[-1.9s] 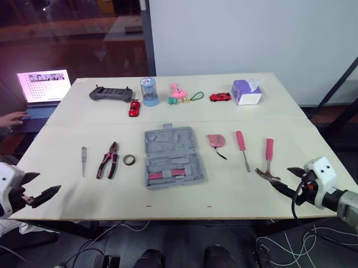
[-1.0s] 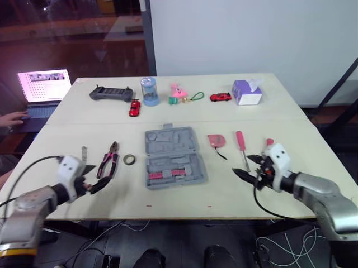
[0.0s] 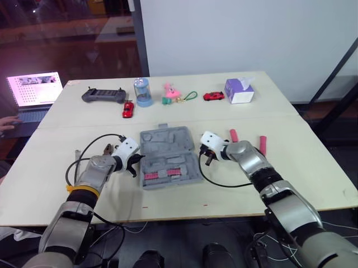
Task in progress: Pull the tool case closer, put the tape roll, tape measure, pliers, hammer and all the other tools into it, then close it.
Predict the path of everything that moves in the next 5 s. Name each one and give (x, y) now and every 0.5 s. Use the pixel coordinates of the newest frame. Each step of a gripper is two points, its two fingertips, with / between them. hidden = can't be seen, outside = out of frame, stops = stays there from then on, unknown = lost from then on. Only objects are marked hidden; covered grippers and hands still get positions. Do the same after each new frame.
grey tool case: (169, 157) (169, 165) (172, 177) (174, 189) (173, 195) stops
left gripper: (145, 156)/(141, 160) (145, 162)/(141, 165) (146, 173)/(142, 176) (148, 185)/(143, 188) (147, 190)/(142, 193) (106, 186)/(102, 189) (36, 190)/(54, 195) (60, 173)/(78, 183) (110, 150)/(120, 166) (118, 155)/(124, 166) (126, 159)/(127, 167)
right gripper: (200, 147)/(199, 153) (197, 155)/(196, 160) (198, 167)/(197, 171) (201, 179)/(199, 183) (200, 183)/(199, 187) (228, 175)/(225, 177) (277, 171)/(263, 183) (251, 164)/(238, 181) (207, 155)/(197, 175) (202, 152)/(192, 172) (197, 149)/(186, 168)

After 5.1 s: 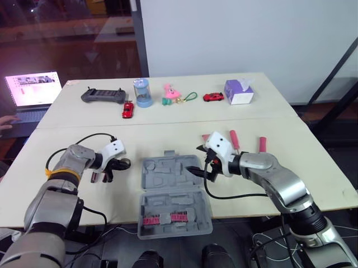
black tape roll: (125, 164) (126, 162) (149, 156) (149, 160) (148, 164) stops
left gripper: (128, 160)/(128, 167) (129, 160)/(129, 165) (150, 154)/(150, 160) (151, 157)/(151, 166) (152, 161)/(151, 172) (152, 157)/(152, 171) (152, 155)/(153, 167) stops

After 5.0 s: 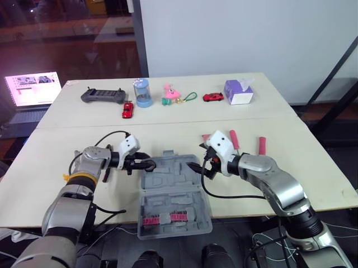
pink tape measure: (211, 140) (211, 141) (211, 140) (208, 140) (214, 141) (214, 141) (213, 141) (212, 140) (211, 140) (216, 149) (225, 174)
left gripper: (150, 156)/(152, 166) (152, 159)/(154, 170) (151, 155)/(152, 165) (87, 167)/(91, 175) (22, 188)/(38, 200) (34, 182)/(51, 196) (113, 176)/(125, 198) (115, 173)/(127, 194) (118, 169)/(129, 190) (123, 168)/(134, 189) (128, 172)/(138, 193)
right gripper: (199, 145)/(186, 163) (199, 146)/(186, 164) (204, 145)/(191, 164) (249, 154)/(233, 169) (288, 164)/(270, 178) (282, 164)/(265, 179) (223, 163)/(215, 164) (215, 155)/(210, 158) (208, 148)/(204, 151) (211, 154)/(209, 158) (225, 183)/(222, 187)

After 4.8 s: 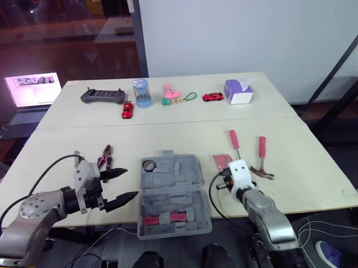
black tape roll: (149, 165) (155, 164) (156, 164) (154, 165) (152, 165) (152, 165) (152, 165) (150, 164) stops
pink tape measure: (223, 162) (228, 191) (228, 195) (226, 194) (225, 193) (224, 192) (221, 185) (204, 168) (189, 162) stops
pink and black pliers: (103, 164) (111, 160) (111, 160) (109, 161) (107, 161) (106, 161) (106, 161) (104, 162) (102, 162) stops
left gripper: (128, 170)/(139, 192) (129, 174)/(138, 196) (129, 173)/(138, 195) (132, 174)/(140, 197) (134, 175)/(142, 198) (134, 175)/(143, 197) (134, 174)/(144, 196) (131, 169)/(141, 190) (128, 165)/(138, 186) stops
right gripper: (223, 170)/(219, 174) (229, 203)/(226, 207) (232, 205)/(223, 213) (233, 195)/(231, 214) (231, 187)/(233, 213) (225, 184)/(228, 207) (217, 175)/(222, 196) (202, 160)/(206, 178) (188, 156)/(191, 170) (187, 154)/(189, 171) (185, 149)/(187, 169)

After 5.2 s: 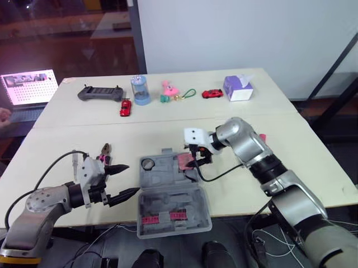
pink and black pliers: (101, 162) (101, 162) (102, 163) (104, 165) (105, 164) (106, 164) (107, 163) (107, 163) (108, 164) (109, 166) (124, 168)
left gripper: (130, 166)/(140, 188) (129, 167)/(140, 188) (129, 167)/(140, 187) (115, 171)/(128, 189) (59, 186)/(77, 200) (34, 192)/(55, 202) (72, 176)/(87, 182) (108, 160)/(116, 160) (111, 160)/(119, 162) (115, 161)/(121, 164) (128, 162)/(132, 171)
right gripper: (184, 147)/(185, 166) (188, 151)/(185, 160) (189, 158)/(186, 165) (200, 162)/(195, 170) (249, 172)/(238, 185) (268, 174)/(255, 191) (235, 163)/(224, 182) (205, 153)/(196, 176) (202, 152)/(194, 175) (200, 150)/(192, 174) (178, 156)/(175, 180)

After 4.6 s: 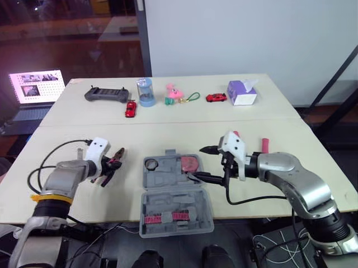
pink and black pliers: (110, 166) (127, 168) (140, 170) (142, 171) (144, 171) (147, 170) (161, 169) (160, 175) (161, 175) (160, 176) (159, 178)
left gripper: (116, 161)/(122, 164) (131, 162)/(134, 173) (144, 163)/(144, 179) (150, 163)/(148, 181) (152, 162)/(149, 181) (154, 156)/(152, 179) (112, 165)/(119, 186) (116, 171)/(122, 195) (119, 171)/(124, 194) (120, 169)/(125, 193) (119, 168)/(126, 191)
right gripper: (199, 150)/(192, 174) (173, 158)/(170, 182) (155, 163)/(154, 186) (153, 166)/(152, 181) (155, 168)/(154, 176) (157, 167)/(157, 174) (175, 165)/(174, 171) (171, 169)/(171, 175) (170, 169)/(170, 176) (169, 170)/(170, 178) (168, 171)/(169, 182)

